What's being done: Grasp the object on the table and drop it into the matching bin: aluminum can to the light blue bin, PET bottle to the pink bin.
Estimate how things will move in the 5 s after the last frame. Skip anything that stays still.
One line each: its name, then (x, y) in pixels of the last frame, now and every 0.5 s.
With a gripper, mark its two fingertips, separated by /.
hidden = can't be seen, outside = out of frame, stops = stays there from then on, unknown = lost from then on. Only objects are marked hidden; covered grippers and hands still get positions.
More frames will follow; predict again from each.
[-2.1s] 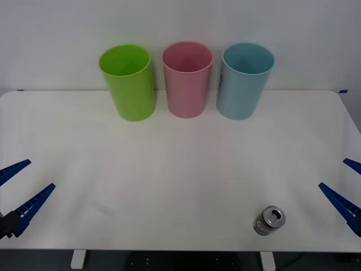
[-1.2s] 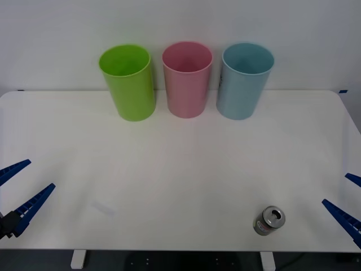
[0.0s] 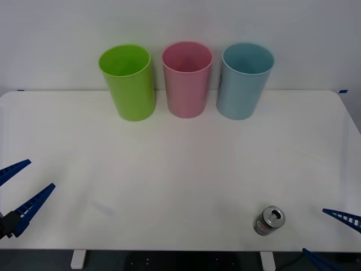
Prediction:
black Pepsi can: (269, 221) (269, 221) (269, 221) (269, 221) (269, 220) (267, 216) (268, 198) (268, 180) (277, 144) (288, 102) (296, 61)
robot's right gripper: (307, 249)/(325, 212) (288, 249)/(305, 214) (264, 239)/(284, 208) (250, 231)/(270, 201) (250, 225)/(266, 202) (257, 213)/(259, 211) (257, 204)/(259, 202) (256, 176)/(258, 175) (263, 141)/(265, 139) (274, 92)/(275, 91) (284, 53)/(286, 52)

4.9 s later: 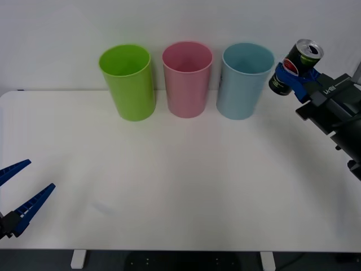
black Pepsi can: (296, 67) (296, 42) (280, 29) (262, 27) (258, 27) hidden hidden hidden hidden hidden hidden
robot's right gripper: (282, 60)/(284, 59) (284, 36)/(286, 35) (269, 24)/(271, 24) (252, 22)/(254, 22) (245, 24)/(257, 21) (237, 26)/(268, 18) (242, 26)/(272, 18) (250, 44)/(281, 33) (263, 89)/(291, 72) (274, 135)/(300, 112) (281, 168)/(305, 139)

